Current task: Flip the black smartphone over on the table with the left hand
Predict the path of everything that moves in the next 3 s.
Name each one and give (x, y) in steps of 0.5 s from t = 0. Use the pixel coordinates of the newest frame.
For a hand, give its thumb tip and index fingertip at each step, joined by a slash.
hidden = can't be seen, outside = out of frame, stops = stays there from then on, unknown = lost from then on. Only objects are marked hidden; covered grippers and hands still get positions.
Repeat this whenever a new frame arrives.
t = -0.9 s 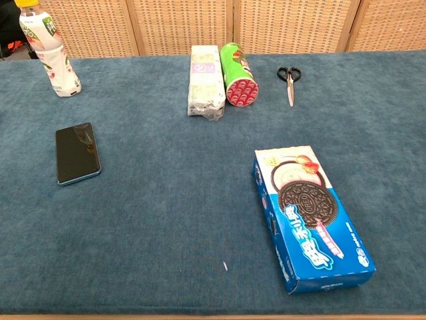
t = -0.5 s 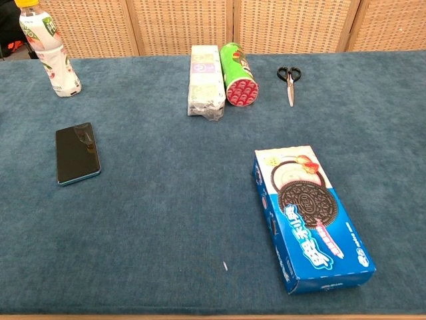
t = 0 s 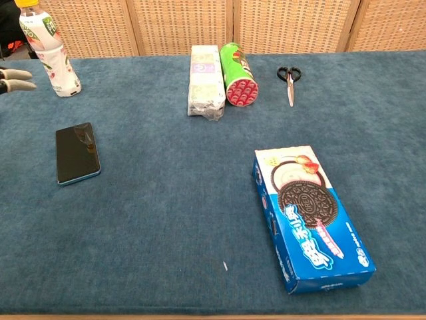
black smartphone with teal back: (77, 153) (77, 153) (78, 153) (79, 148) (83, 135) (101, 131) (131, 131)
left robot hand: (0, 141)/(36, 87) (49, 167)/(104, 120) (55, 167)/(102, 137) (58, 163)/(100, 145) (64, 149)/(101, 137) (85, 129)/(109, 124) (109, 107)/(156, 82)

